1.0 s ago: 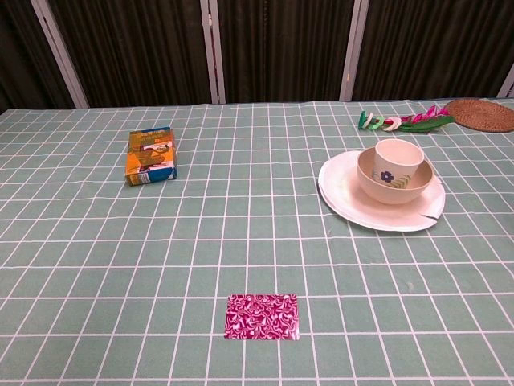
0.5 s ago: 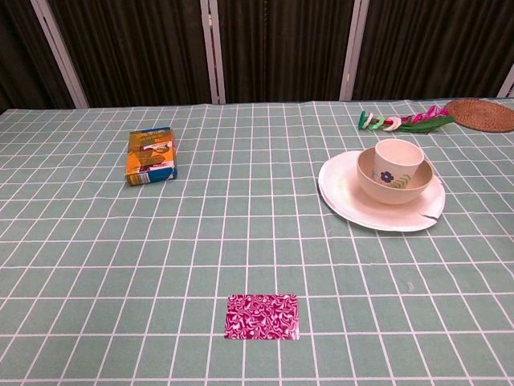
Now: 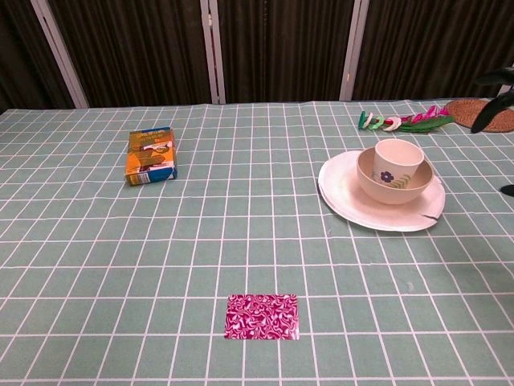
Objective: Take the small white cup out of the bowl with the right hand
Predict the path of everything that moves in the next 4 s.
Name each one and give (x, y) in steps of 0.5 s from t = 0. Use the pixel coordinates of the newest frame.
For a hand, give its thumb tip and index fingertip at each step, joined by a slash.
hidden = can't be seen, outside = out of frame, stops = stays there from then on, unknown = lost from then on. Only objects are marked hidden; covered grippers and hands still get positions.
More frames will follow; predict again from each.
small white cup with flower print: (397, 166) (397, 166) (397, 166) (396, 165) (395, 163) (423, 118) (497, 151) (511, 188) (512, 190)
five-fingered robot hand: (500, 190)/(473, 131) (431, 181)/(425, 154) (420, 175)/(418, 156) (412, 170)/(412, 159) (406, 171)/(407, 161) (441, 124)/(442, 113) outside outside outside

